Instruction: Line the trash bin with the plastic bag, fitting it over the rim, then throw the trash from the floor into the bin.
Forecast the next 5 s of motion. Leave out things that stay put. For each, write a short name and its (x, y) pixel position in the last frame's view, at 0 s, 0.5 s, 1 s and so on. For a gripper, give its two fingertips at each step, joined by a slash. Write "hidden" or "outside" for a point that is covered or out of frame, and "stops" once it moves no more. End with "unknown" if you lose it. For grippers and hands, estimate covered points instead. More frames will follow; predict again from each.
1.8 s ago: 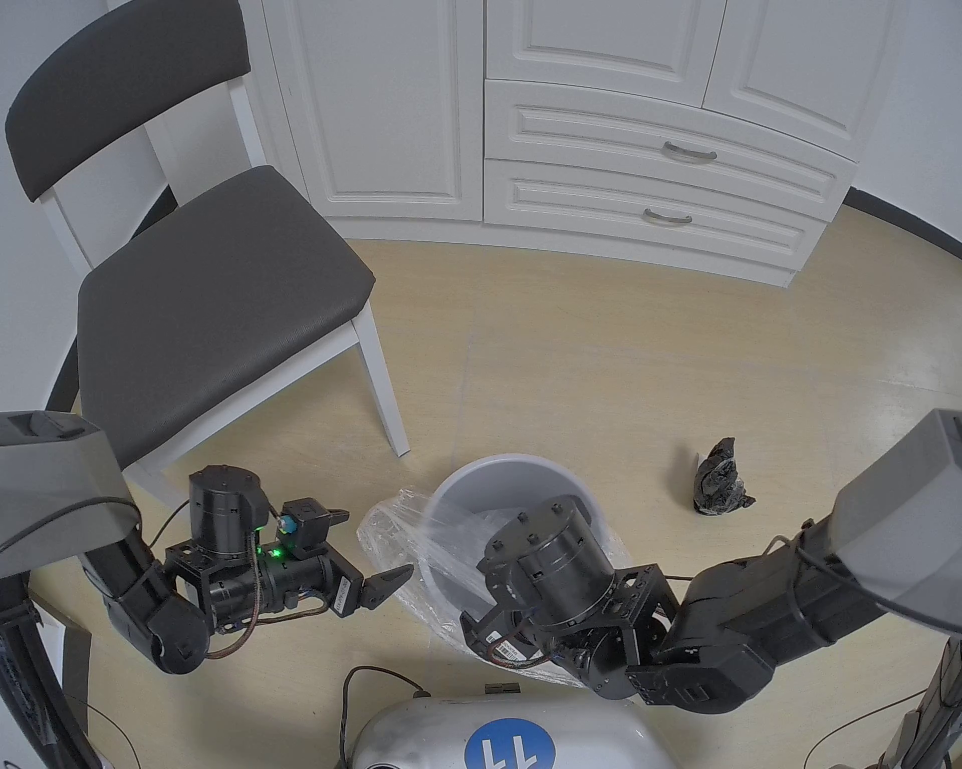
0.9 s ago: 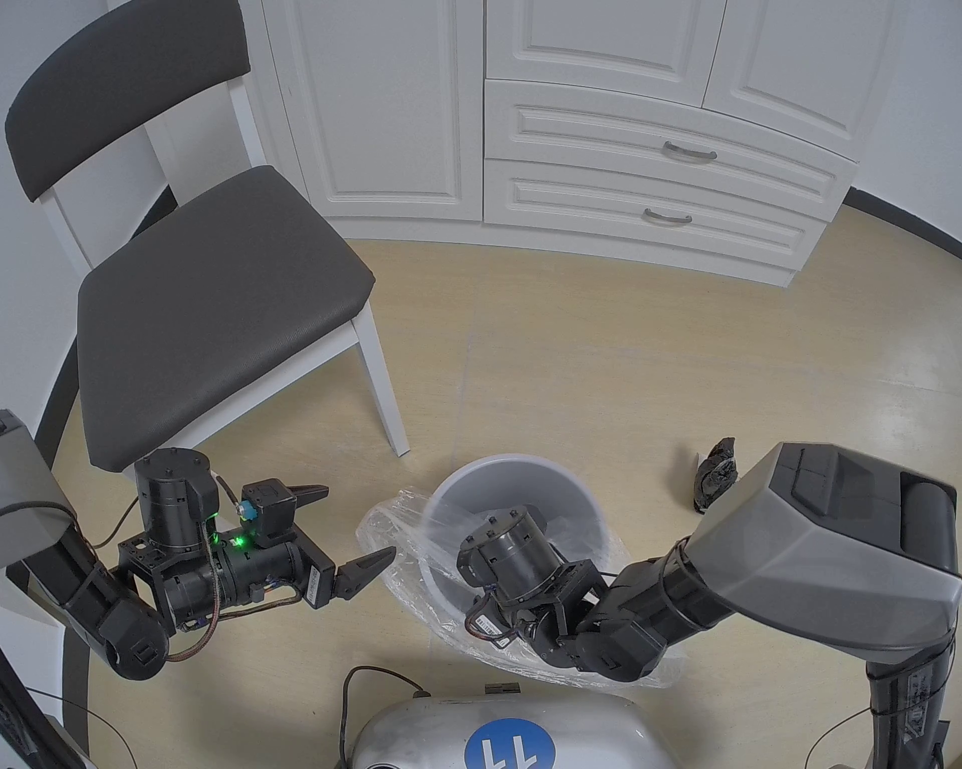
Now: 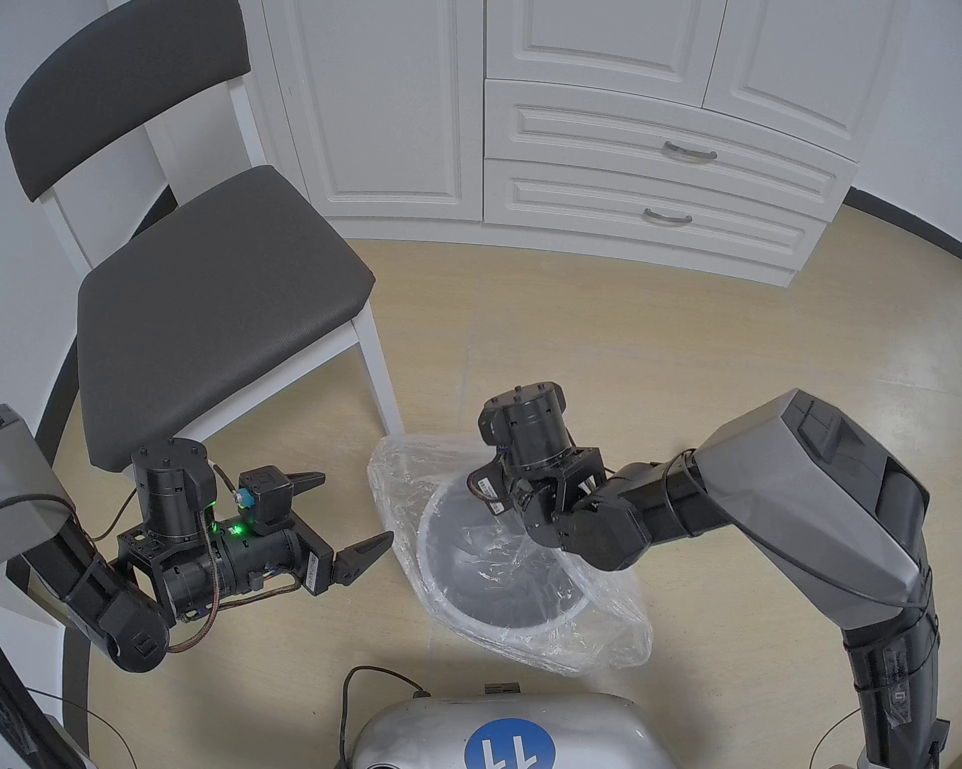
clear plastic bag: (510, 553) (522, 542) (526, 536) (522, 542) (519, 543) (525, 541) stops
robot's left gripper: (321, 480)/(387, 535) (321, 478)/(387, 532) (321, 479)/(387, 534) (320, 480)/(385, 534) (317, 475)/(383, 529) (317, 473)/(383, 527) (315, 471)/(381, 524) (313, 470)/(379, 523) (290, 451)/(356, 499) (286, 445)/(351, 491) (280, 442)/(343, 488)
robot's right gripper: (514, 450)/(517, 448) (551, 415)/(555, 414) (580, 408)/(583, 406) (527, 427)/(593, 397) (551, 501)/(617, 450) (596, 522)/(615, 506) (641, 487)/(644, 485) (632, 497)/(652, 484) (570, 497)/(637, 445) (535, 531)/(601, 472) (556, 562)/(609, 506)

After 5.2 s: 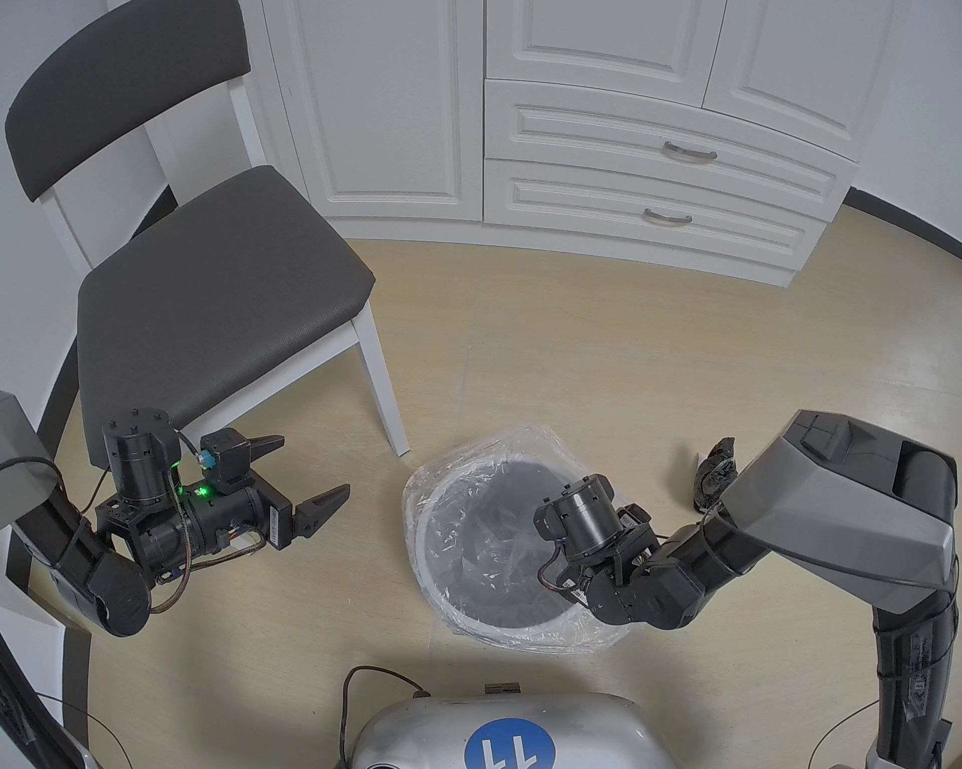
robot's left gripper: (281, 443)/(344, 488) (305, 459)/(368, 507) (343, 451)/(411, 481) (365, 449)/(429, 465) (368, 469)/(429, 484) (367, 473)/(426, 485) (365, 475)/(424, 485) (356, 498)/(413, 507) (337, 481)/(396, 490) (353, 520)/(411, 537) (357, 535)/(413, 551)
robot's right gripper: (574, 570)/(625, 513) (543, 538)/(606, 482) (575, 513)/(656, 494) (614, 489)/(686, 492) (615, 487)/(684, 493) (607, 480)/(672, 489) (616, 473)/(676, 487) (610, 493)/(668, 506) (623, 480)/(687, 487) (643, 505)/(708, 499) (634, 529)/(696, 524)

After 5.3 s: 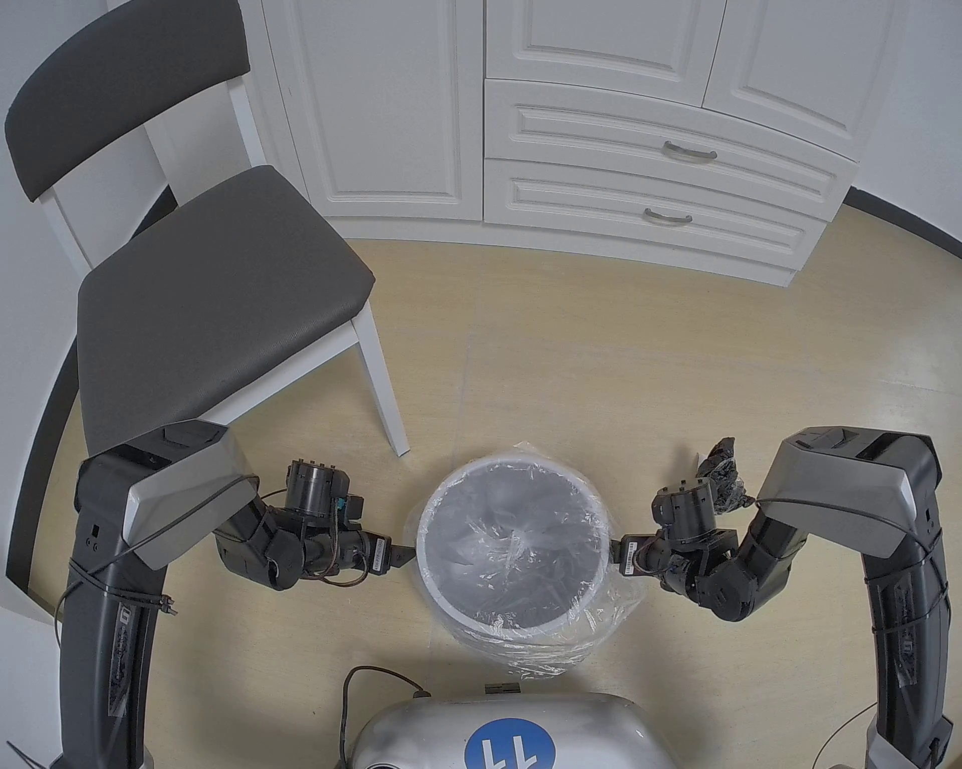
clear plastic bag: (523, 560) (521, 561) (520, 561) (516, 560) (505, 549) (494, 538) stops
round light gray trash bin: (513, 547) (513, 547) (513, 547) (511, 545) (501, 534) (491, 524) stops
robot's left gripper: (355, 536)/(411, 551) (350, 523)/(407, 538) (339, 505)/(399, 523) (322, 485)/(384, 509) (319, 471)/(382, 496) (331, 473)/(394, 499) (335, 469)/(399, 495) (341, 471)/(406, 499) (361, 487)/(430, 522) (404, 501)/(472, 546) (430, 515)/(491, 560)
robot's right gripper: (609, 542)/(670, 541) (606, 574)/(667, 570) (614, 561)/(676, 557) (617, 591)/(681, 572) (583, 574)/(647, 569) (567, 540)/(629, 545) (576, 535)/(636, 543) (586, 542)/(646, 552) (612, 551)/(679, 545) (665, 496)/(736, 478) (715, 458)/(787, 436)

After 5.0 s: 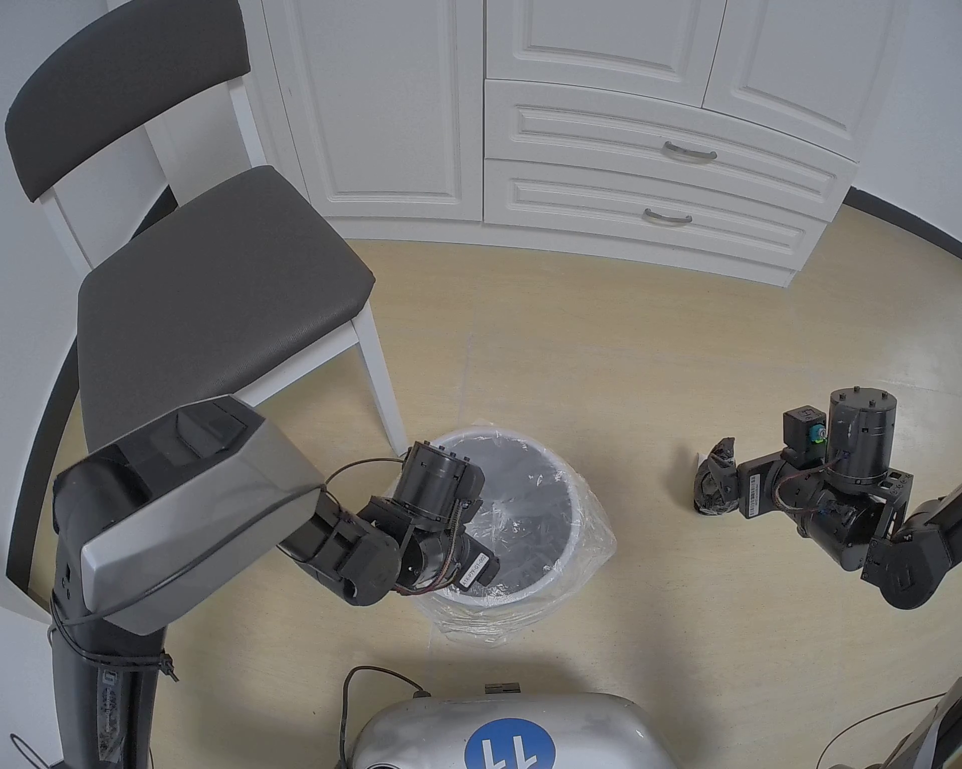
robot's left gripper: (430, 515)/(491, 560) (437, 552)/(496, 601) (423, 520)/(486, 566) (410, 497)/(475, 537) (416, 510)/(481, 551) (416, 525)/(483, 565) (410, 527)/(478, 564) (382, 519)/(453, 556) (384, 529)/(451, 559) (396, 533)/(460, 554) (395, 526)/(458, 543)

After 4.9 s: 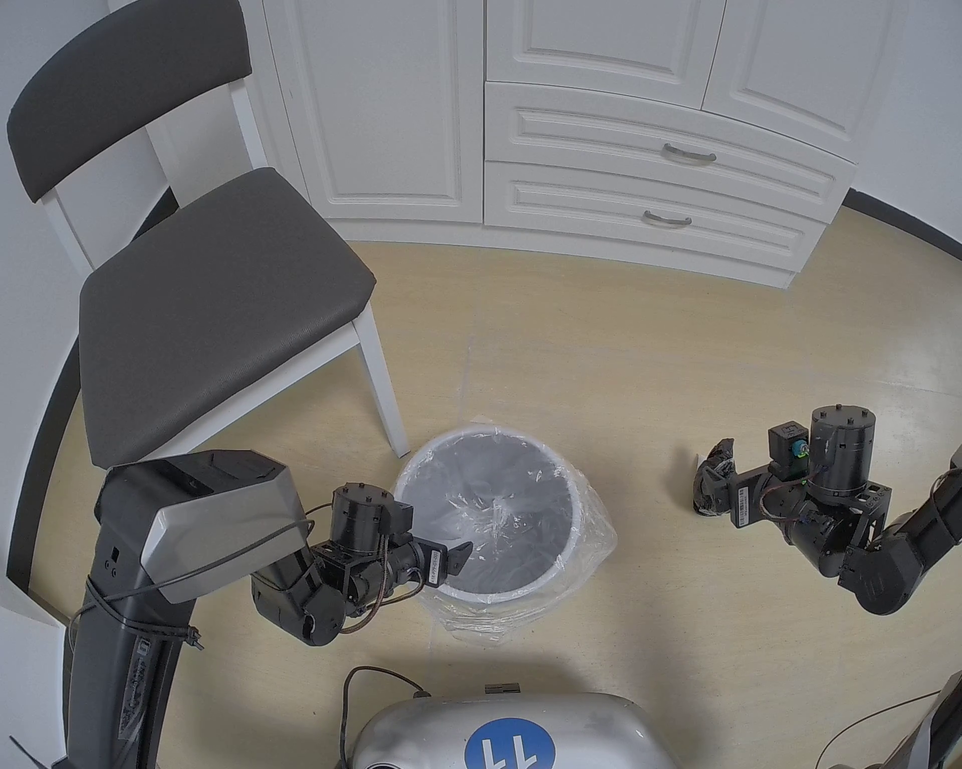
robot's left gripper: (397, 529)/(460, 546) (382, 512)/(448, 529) (332, 522)/(405, 540) (258, 534)/(337, 562) (215, 506)/(295, 540) (184, 433)/(263, 461) (181, 426)/(261, 453) (186, 430)/(267, 459) (189, 434)/(270, 465) stops
robot's right gripper: (711, 471)/(781, 447) (705, 488)/(776, 458) (725, 492)/(798, 458) (775, 493)/(844, 471) (814, 469)/(878, 461) (771, 403)/(827, 414) (741, 434)/(794, 448) (715, 454)/(770, 465) (689, 446)/(739, 468) (696, 442)/(744, 465) (706, 446)/(749, 472)

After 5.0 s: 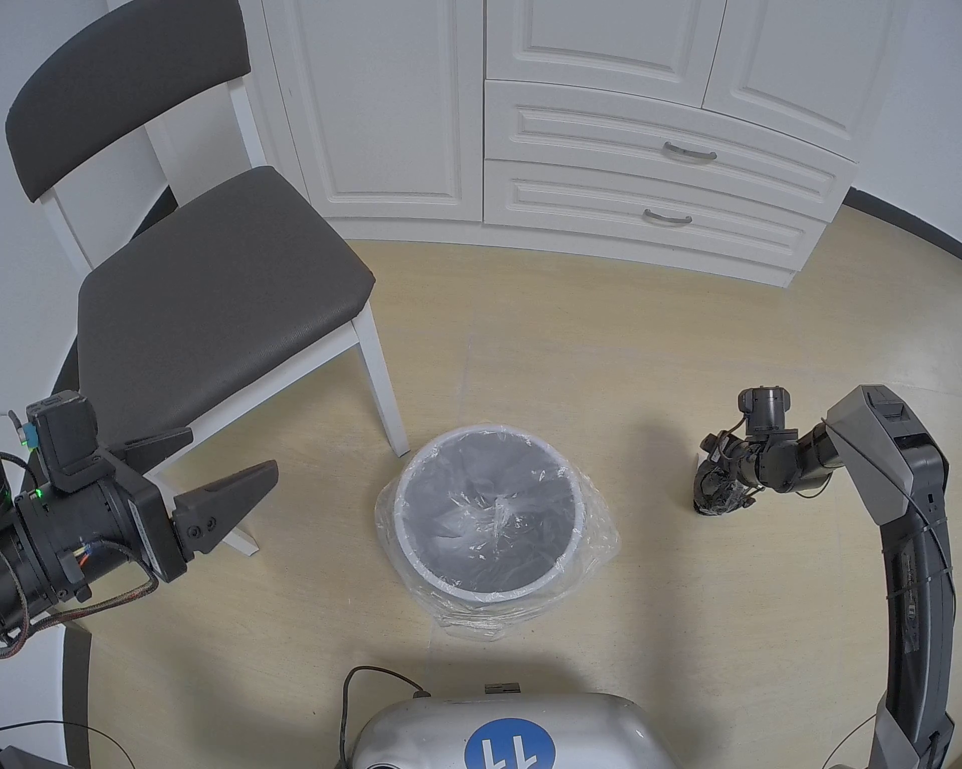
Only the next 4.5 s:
crumpled black and white wrapper: (720, 481) (719, 484) (719, 487) (719, 491) (719, 485) (725, 438) (726, 388) (696, 387) (648, 402) (585, 416)
robot's left gripper: (190, 437)/(272, 468) (190, 439)/(272, 471) (190, 439)/(272, 471) (188, 438)/(270, 473) (186, 437)/(268, 472) (180, 432)/(262, 467) (171, 425)/(252, 463) (166, 420)/(246, 459) (158, 415)/(236, 453) (152, 406)/(230, 442)
robot's right gripper: (706, 446)/(749, 472) (709, 457)/(750, 483) (706, 469)/(747, 494) (712, 478)/(738, 495) (724, 489)/(727, 491) (732, 429)/(735, 431) (735, 382)/(739, 384) (709, 366)/(713, 367) (654, 394)/(660, 393) (583, 394)/(589, 394)

